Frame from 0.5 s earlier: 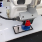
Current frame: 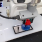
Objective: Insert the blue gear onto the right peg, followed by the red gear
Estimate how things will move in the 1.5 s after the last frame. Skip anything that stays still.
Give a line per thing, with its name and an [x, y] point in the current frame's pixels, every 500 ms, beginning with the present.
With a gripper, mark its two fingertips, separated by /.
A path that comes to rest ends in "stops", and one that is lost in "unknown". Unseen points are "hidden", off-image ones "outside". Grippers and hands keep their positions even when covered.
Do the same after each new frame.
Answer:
red gear: [28, 22] [27, 23] [27, 24] [26, 26]
robot gripper: [25, 24]/[31, 23] [24, 24]/[31, 23] [23, 26]/[30, 24] [23, 27]/[30, 26]

